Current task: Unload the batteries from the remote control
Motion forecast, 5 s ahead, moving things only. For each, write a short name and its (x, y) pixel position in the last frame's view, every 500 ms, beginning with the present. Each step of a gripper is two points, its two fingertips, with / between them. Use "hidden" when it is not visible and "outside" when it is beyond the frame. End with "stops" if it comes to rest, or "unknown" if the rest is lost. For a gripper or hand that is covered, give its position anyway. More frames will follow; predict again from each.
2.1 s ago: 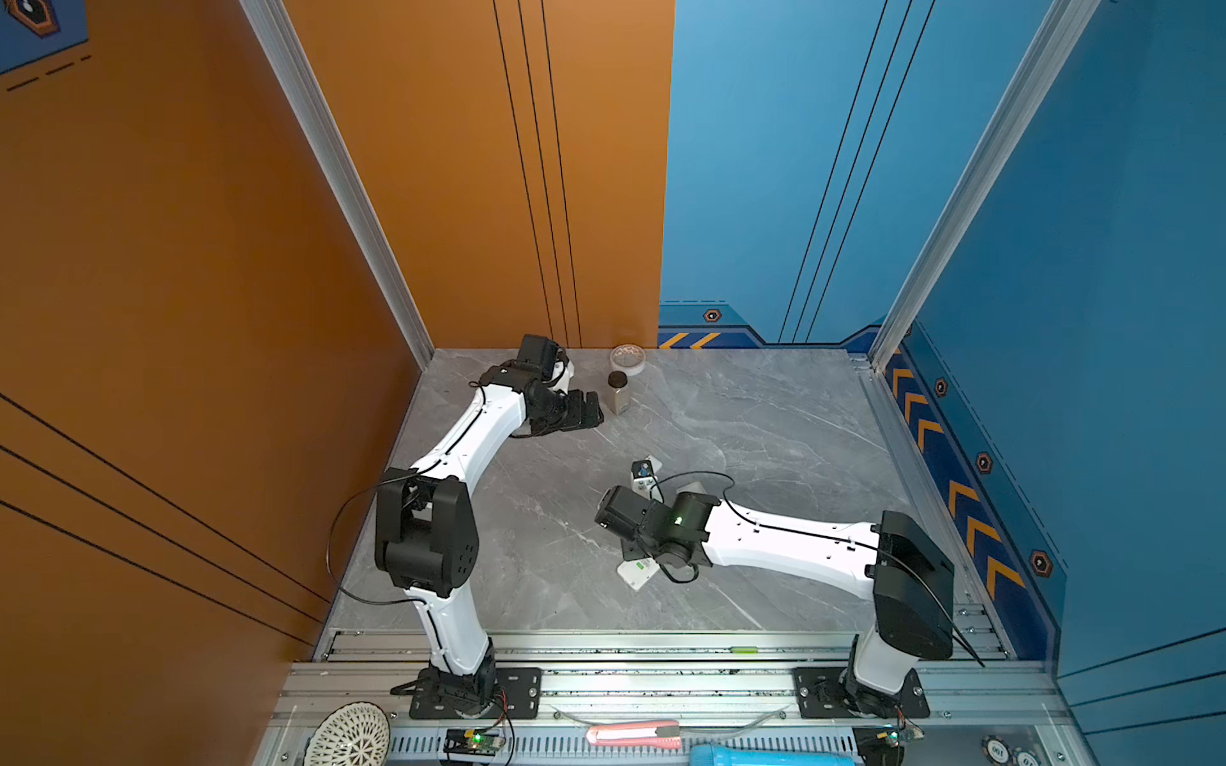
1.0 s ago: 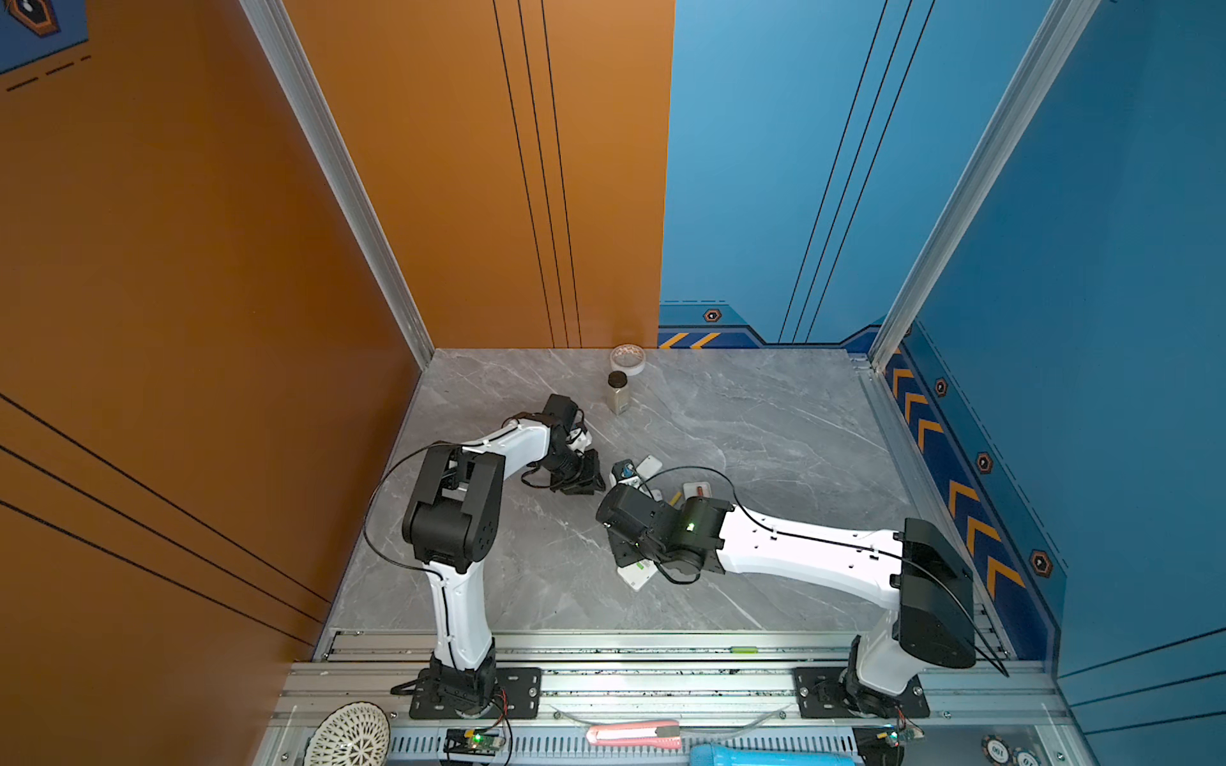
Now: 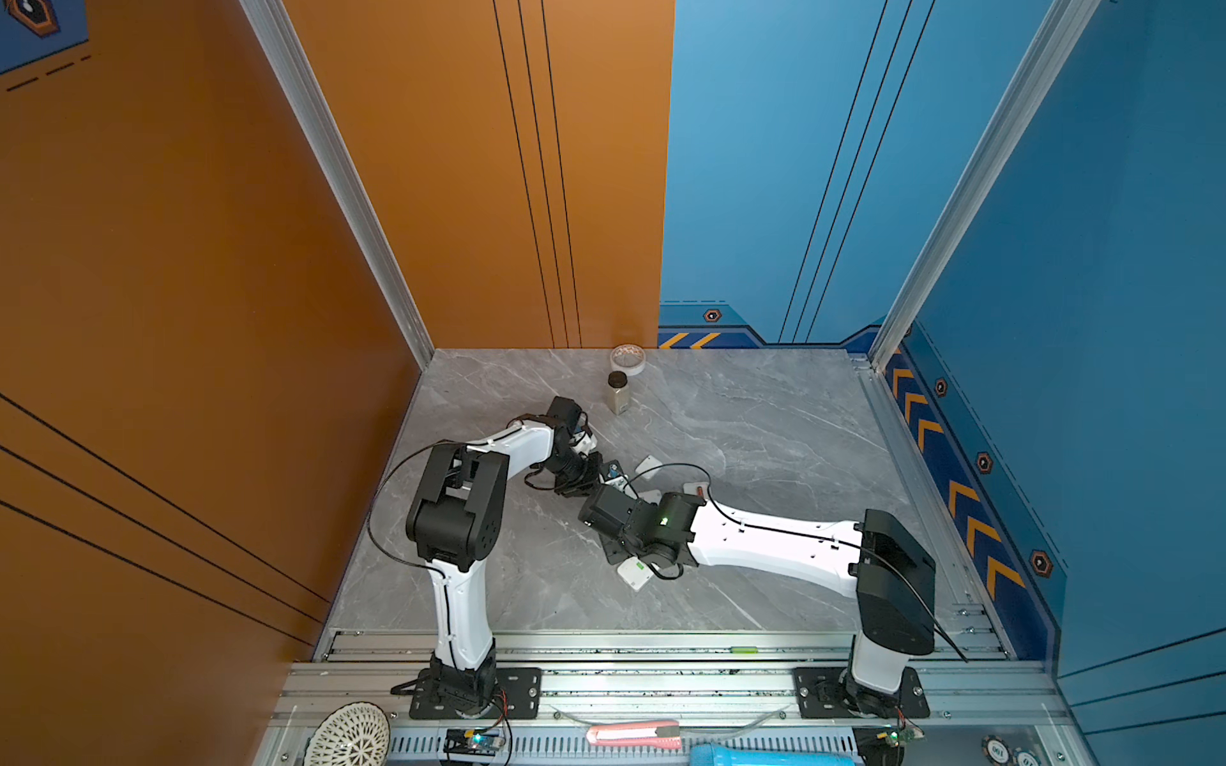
black and yellow screwdriver: hidden hidden hidden hidden hidden hidden (743, 450) (745, 455) (751, 461) (758, 465) (766, 467)
robot's left gripper: (603, 494)/(607, 493) (604, 495)/(607, 493) (604, 495)/(607, 494) (604, 495)/(607, 494) (606, 494)/(608, 493) (587, 465)/(606, 455) (598, 502)/(627, 489) (618, 542)/(653, 510) (638, 537)/(664, 498) (633, 532)/(653, 499) (629, 526)/(646, 508)
robot's right gripper: (613, 529)/(625, 525) (613, 523)/(625, 518) (613, 523)/(625, 519) (612, 523)/(624, 519) (611, 521)/(623, 518) (624, 507)/(636, 504) (714, 445)/(726, 445) (715, 453)/(726, 452) (732, 459)/(743, 458) (741, 466)/(752, 465) (747, 465)/(758, 464)

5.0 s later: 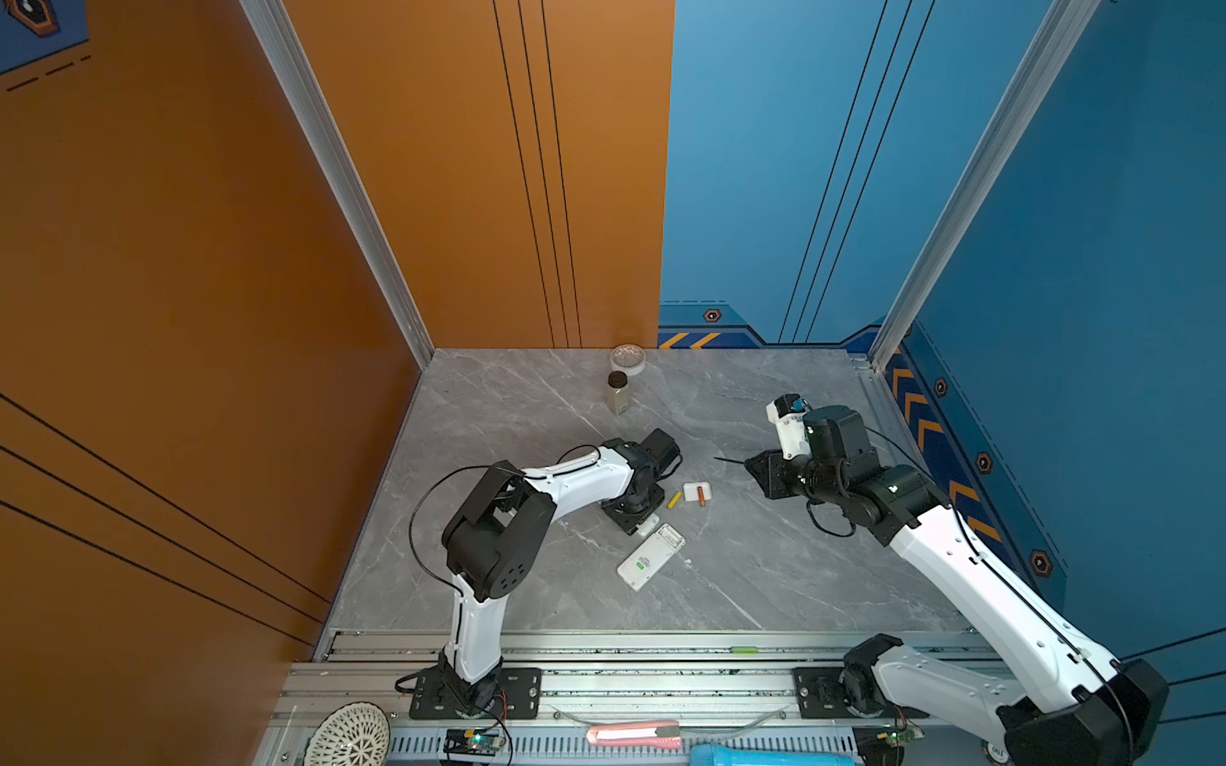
white remote control: (630, 515) (613, 486) (693, 521) (698, 547) (703, 571) stops
black and yellow screwdriver: (766, 467) (762, 479) (814, 504) (802, 541) (790, 577) (780, 586) (776, 592) stops
robot's left gripper: (629, 526)/(646, 508) (599, 495)/(625, 497) (669, 510)/(678, 536) (686, 542)/(691, 568) (685, 564)/(695, 589) stops
robot's right gripper: (747, 465)/(758, 464) (742, 478)/(753, 475) (790, 502)/(802, 502) (786, 554)/(798, 552) (769, 577)/(781, 572) (758, 582)/(770, 576) (755, 582)/(766, 575) stops

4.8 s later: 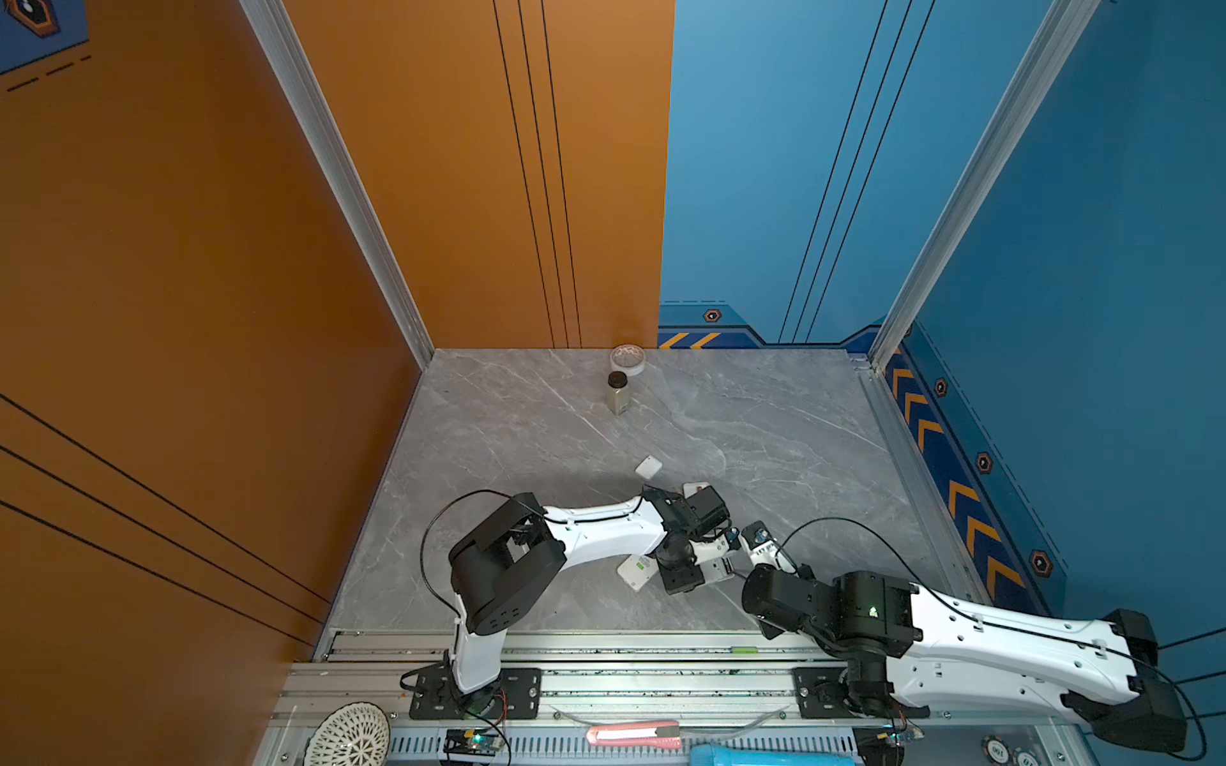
black and yellow screwdriver: (770, 597) (770, 597) (770, 597) (767, 598) (759, 601) (759, 596) (774, 563) (783, 555) (792, 549) (793, 549) (786, 562)
robot's left gripper: (680, 565)/(688, 591) (680, 565)/(688, 591) (680, 565)/(688, 591) (680, 565)/(688, 591) (679, 566)/(688, 591) (677, 572)/(682, 584) (668, 575)/(676, 592) (675, 562)/(709, 589) (669, 582)/(706, 601) stops
robot's right gripper: (751, 588)/(762, 582) (749, 591)/(761, 585) (749, 591)/(760, 585) (747, 591)/(758, 585) (743, 595)/(754, 588) (746, 580)/(758, 575) (758, 552)/(771, 550) (765, 542)/(778, 540) (772, 535)/(785, 533) (771, 537)/(784, 535) (766, 551)/(779, 548)

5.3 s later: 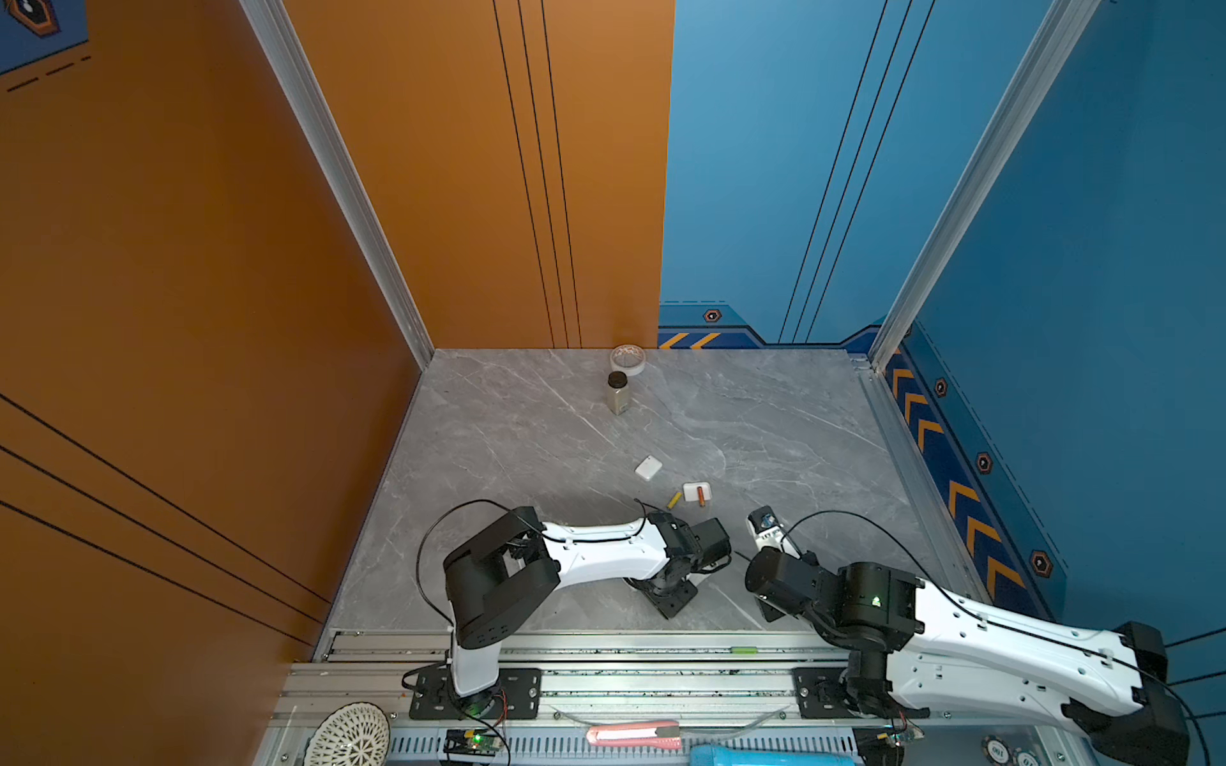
black and yellow screwdriver: (776, 580) (759, 586) stops
robot's left gripper: (651, 586)/(670, 607) (632, 588)/(646, 612) stops
robot's right gripper: (754, 570)/(766, 564) (740, 582)/(750, 575) (720, 591)/(730, 583) stops

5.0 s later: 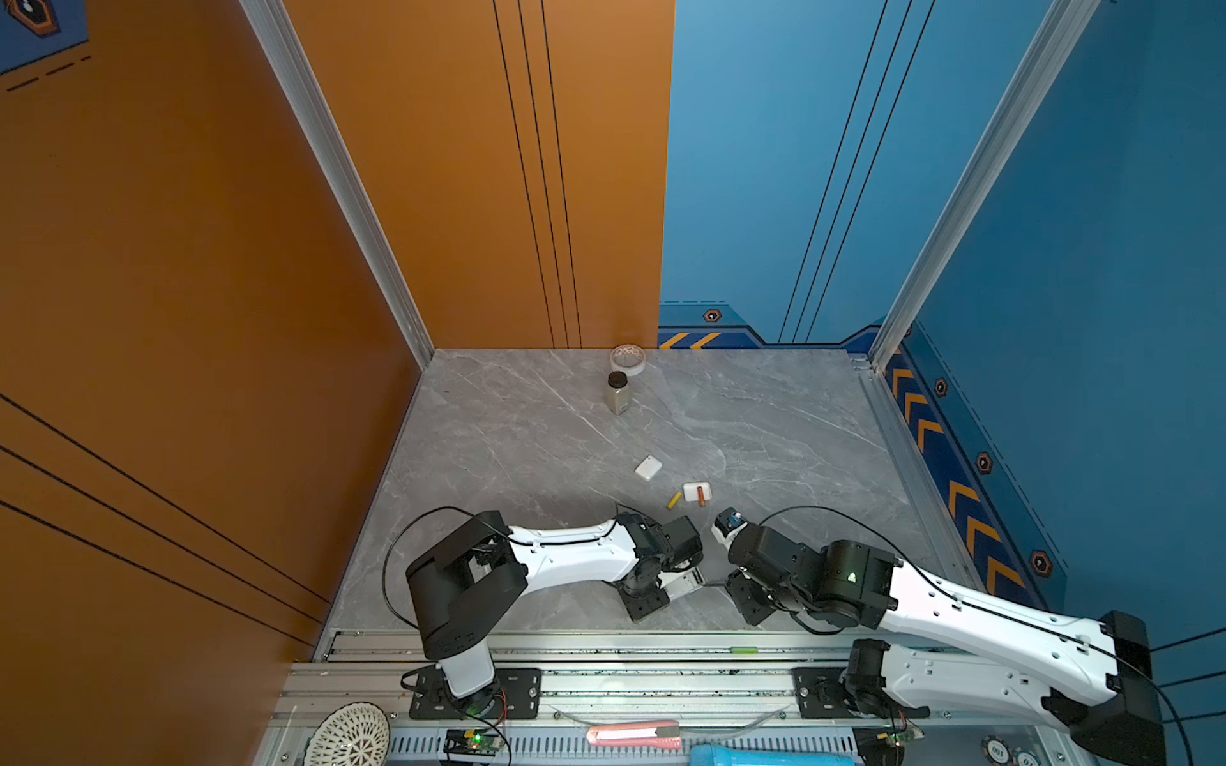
black and yellow screwdriver: (751, 588) (751, 588) (749, 584) (747, 581) (743, 575) (742, 564) (763, 532) (773, 509) (783, 507) (773, 534) (756, 556)
robot's left gripper: (633, 587)/(646, 612) (633, 588)/(646, 613) (633, 588)/(646, 613) (633, 590)/(646, 614) (634, 594)/(647, 616) (647, 593)/(647, 594) (643, 556)/(684, 561) (646, 607)/(687, 595) (656, 598)/(679, 592) (659, 578)/(681, 595) (643, 575)/(656, 598)
robot's right gripper: (727, 588)/(737, 581) (727, 588)/(737, 580) (726, 586)/(736, 579) (721, 582)/(732, 576) (704, 563)/(714, 560) (716, 571)/(726, 569) (747, 531)/(758, 532) (762, 502)/(773, 503) (762, 502)/(772, 503) (767, 541)/(779, 541) (732, 560)/(742, 559)

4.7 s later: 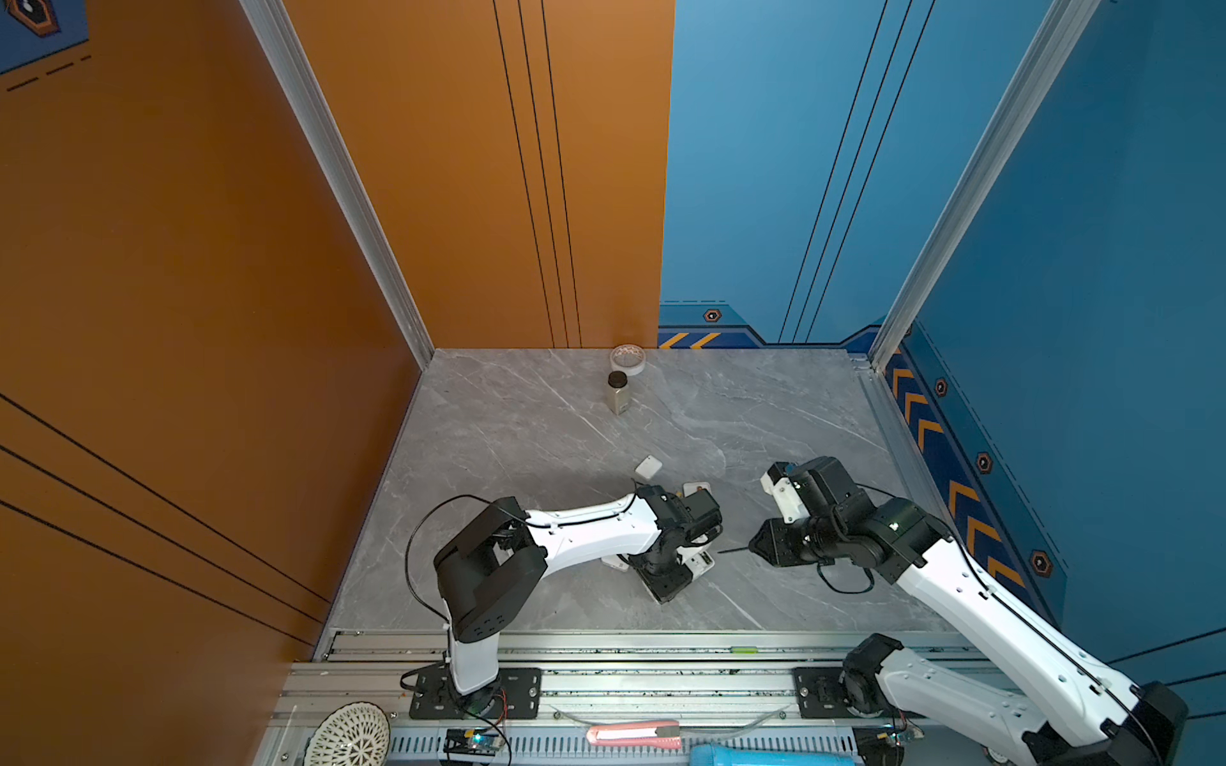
black and yellow screwdriver: (766, 546) (750, 562) (749, 562) (748, 561) (745, 565) (745, 567) hidden hidden (755, 564) (764, 548) (764, 548)
robot's left gripper: (653, 575)/(670, 597) (642, 574)/(655, 597) (642, 574)/(655, 597) (642, 574)/(655, 597) (642, 574)/(655, 597) (642, 574)/(655, 597) (642, 573)/(655, 596) (645, 570)/(658, 593) (643, 576)/(656, 598) (634, 544)/(661, 585) (624, 459)/(671, 478)
robot's right gripper: (752, 546)/(763, 545) (726, 564)/(737, 563) (728, 564)/(739, 563) (725, 564)/(736, 563) (722, 566)/(733, 565) (722, 570)/(733, 569) (713, 574)/(725, 570) (718, 581)/(729, 576) (738, 560)/(751, 556) (756, 541)/(782, 544) (774, 503)/(818, 523)

